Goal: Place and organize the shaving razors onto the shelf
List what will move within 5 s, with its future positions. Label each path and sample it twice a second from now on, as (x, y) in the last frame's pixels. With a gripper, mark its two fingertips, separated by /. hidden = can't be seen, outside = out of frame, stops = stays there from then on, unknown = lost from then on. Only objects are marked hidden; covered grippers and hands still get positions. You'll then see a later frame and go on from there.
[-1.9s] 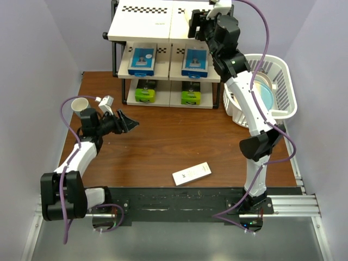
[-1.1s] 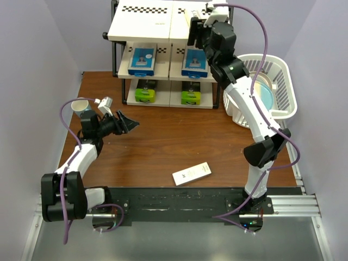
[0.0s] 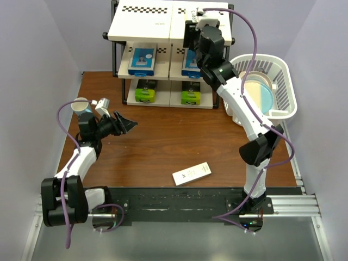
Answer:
white Harry's razor box: (192, 174) (192, 174) (192, 174) (192, 174) (192, 174) (192, 174) (192, 174) (192, 174) (187, 162) (185, 157) (182, 153)
robot's left gripper: (129, 123)/(136, 123) (129, 123)/(136, 122) (129, 122)/(136, 121) (129, 122)/(136, 121) (144, 123)/(152, 129) (163, 145)/(168, 155) (160, 149)/(164, 159) (148, 132)/(155, 142) (152, 132)/(155, 148) (166, 152)/(164, 168) (174, 148)/(173, 159)
robot's right gripper: (189, 31)/(204, 30) (190, 29)/(204, 29) (190, 28)/(205, 30) (181, 29)/(205, 30) (231, 77)/(258, 74) (212, 158)/(216, 137) (209, 178)/(199, 160) (201, 178)/(193, 167) (193, 163)/(189, 155) (190, 155)/(187, 150) (189, 155)/(186, 150)

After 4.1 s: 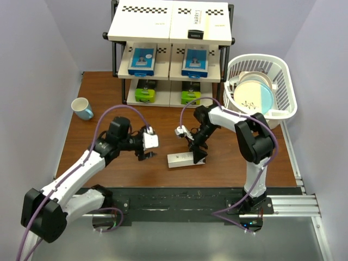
white Harry's razor box: (186, 159) (184, 156) (182, 153) (180, 149) (178, 158) (178, 156) (176, 154) (172, 152) stops
robot's left gripper: (155, 137)/(157, 153) (169, 151)/(167, 167) (174, 149)/(174, 157) (173, 142)/(172, 149) (170, 149)/(168, 156) (163, 136)/(166, 147) (134, 127)/(147, 132) (116, 132)/(129, 128) (116, 130)/(128, 126) (118, 132)/(130, 129) (127, 130)/(136, 130)
robot's right gripper: (194, 163)/(190, 155) (189, 155)/(186, 150) (189, 155)/(186, 149) (198, 147)/(195, 136) (197, 147)/(197, 135) (190, 153)/(191, 138) (176, 155)/(182, 140) (168, 151)/(175, 136) (162, 154)/(168, 138) (163, 153)/(167, 144) (165, 147)/(169, 143)

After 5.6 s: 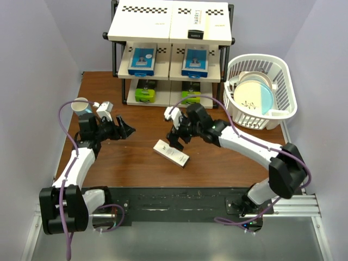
white Harry's razor box: (171, 153) (171, 153) (171, 153) (171, 146) (168, 127) (169, 146) (169, 151) (170, 155) (170, 155) (172, 151) (170, 149)
robot's left gripper: (124, 129)/(134, 129) (123, 132)/(133, 133) (122, 135)/(133, 136) (125, 135)/(135, 136) (141, 132)/(145, 137) (139, 125)/(144, 138) (145, 132)/(146, 152) (160, 142)/(157, 157) (161, 146)/(159, 153) (161, 146)/(160, 153) (162, 141)/(161, 148)
robot's right gripper: (170, 145)/(178, 129) (176, 158)/(184, 142) (164, 155)/(172, 140) (160, 152)/(165, 144) (157, 121)/(158, 115) (163, 146)/(163, 147) (162, 152)/(162, 152) (161, 152)/(161, 152) (163, 149)/(164, 147) (173, 157)/(171, 138) (169, 152)/(171, 139)

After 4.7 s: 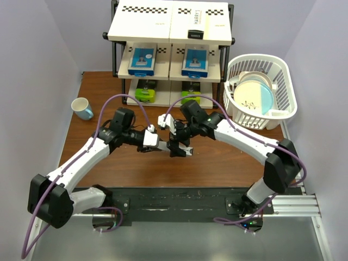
white Harry's razor box: (173, 147) (167, 151) (164, 153) (164, 153) (165, 152) (160, 120) (152, 102) (144, 103) (143, 102) (146, 105) (150, 122)
robot's left gripper: (163, 142)/(162, 149) (157, 129)/(159, 141) (142, 118)/(149, 129) (107, 119)/(121, 118) (108, 125)/(122, 124) (132, 121)/(139, 125) (143, 123)/(146, 126) (148, 123)/(150, 124) (149, 120)/(150, 121) (150, 119)/(150, 119) (151, 141)/(151, 140)
robot's right gripper: (170, 156)/(171, 138) (167, 145)/(168, 139) (163, 139)/(170, 128) (155, 152)/(163, 139) (155, 148)/(158, 144) (154, 107)/(157, 106) (139, 91)/(142, 91) (134, 94)/(136, 94) (133, 94)/(136, 93) (134, 92)/(141, 90) (151, 102)/(161, 97)

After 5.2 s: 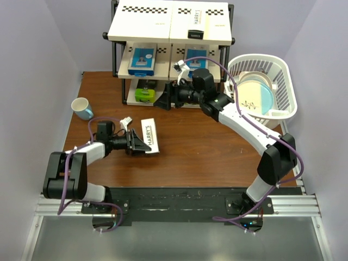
white Harry's razor box: (150, 136) (139, 144) (138, 144) (138, 144) (138, 144) (139, 144) (139, 124) (136, 77) (137, 32) (136, 16) (131, 12)
robot's left gripper: (149, 151)/(151, 149) (130, 155)/(138, 146) (120, 150)/(135, 146) (121, 139)/(135, 145) (126, 144)/(139, 152) (130, 148)/(140, 153) (130, 138)/(137, 143) (125, 91)/(133, 98) (126, 28)/(136, 35) (123, 18)/(134, 24) (122, 16)/(138, 23)
robot's right gripper: (154, 104)/(164, 100) (160, 104)/(169, 100) (161, 106)/(171, 102) (161, 107)/(172, 102) (164, 109)/(175, 104) (169, 105)/(179, 101) (170, 106)/(181, 100) (173, 109)/(183, 103) (177, 114)/(187, 108) (183, 114)/(195, 109) (185, 113)/(196, 108)

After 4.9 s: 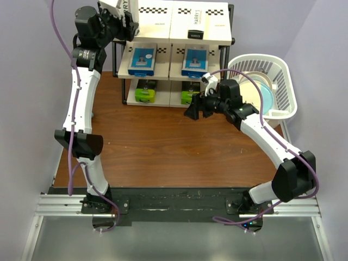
white Harry's razor box: (129, 11) (141, 14) (142, 14) (142, 14) (141, 14) (139, 16) (137, 17) stops
robot's left gripper: (122, 16)/(137, 23) (122, 10)/(137, 17) (124, 10)/(145, 20) (125, 14)/(143, 21) (130, 17)/(142, 22) (130, 22)/(143, 25) (128, 23)/(142, 25) (115, 22)/(139, 29) (75, 36)/(100, 38) (89, 52)/(111, 54) (88, 55)/(110, 57)
robot's right gripper: (185, 113)/(196, 108) (185, 114)/(197, 110) (186, 116)/(198, 112) (187, 115)/(199, 111) (187, 115)/(199, 111) (187, 114)/(198, 111) (187, 114)/(198, 111) (186, 112)/(199, 107) (192, 67)/(210, 57) (191, 47)/(208, 40) (195, 42)/(208, 37)

